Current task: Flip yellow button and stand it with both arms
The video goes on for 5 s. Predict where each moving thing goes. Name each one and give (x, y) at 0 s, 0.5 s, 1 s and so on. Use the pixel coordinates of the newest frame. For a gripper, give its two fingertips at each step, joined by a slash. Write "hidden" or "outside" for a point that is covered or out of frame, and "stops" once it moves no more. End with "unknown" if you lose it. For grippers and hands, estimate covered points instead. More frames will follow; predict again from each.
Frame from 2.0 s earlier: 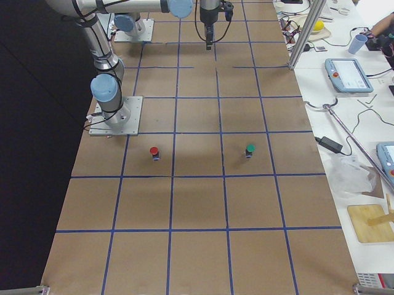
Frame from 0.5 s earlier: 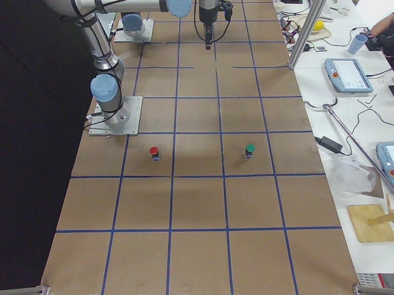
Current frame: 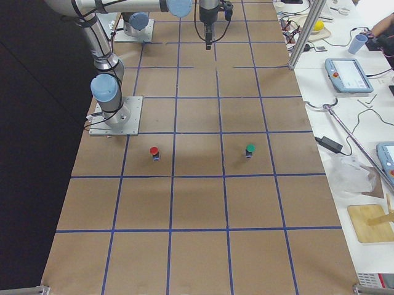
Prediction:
black two-finger gripper: (208, 49)/(207, 40) (208, 49)/(207, 40) (208, 49)/(207, 40) (208, 49)/(207, 40) (208, 49)/(207, 40) (208, 49)/(207, 40) (208, 49)/(208, 40) (210, 49)/(210, 40) (212, 48)/(212, 40) (210, 39)/(210, 30) (208, 29)/(208, 21)

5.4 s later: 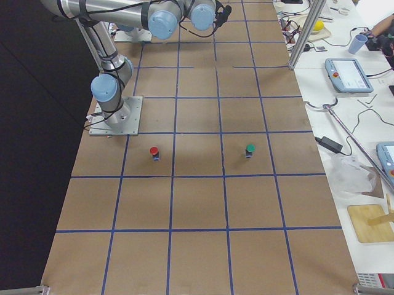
yellow push button: hidden hidden hidden hidden hidden hidden hidden (202, 40) (197, 67) (193, 94) (193, 121)
black two-finger gripper: (207, 21)/(206, 12) (201, 15)/(201, 7) (201, 13)/(200, 7) (201, 11)/(200, 8) (201, 11)/(200, 9) (202, 18)/(201, 15) (204, 25)/(203, 22) (203, 41)/(201, 38) (199, 67)/(196, 64) (195, 93)/(191, 90) (197, 119)/(190, 117)

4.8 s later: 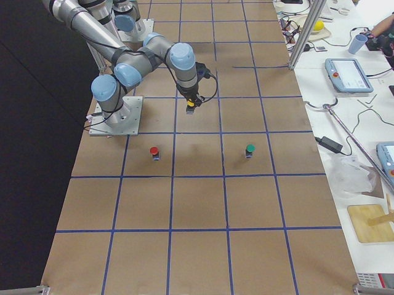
yellow push button: (190, 108) (196, 135) (198, 145) (198, 153) stops
black two-finger gripper: (193, 106)/(188, 103) (200, 132)/(192, 132) (201, 141)/(193, 143) (202, 149)/(194, 152) (209, 146)/(187, 156) (216, 128)/(193, 134) (223, 109)/(200, 110) (227, 88)/(204, 85) (218, 63)/(199, 54) (214, 50)/(200, 40) (214, 48)/(206, 38)

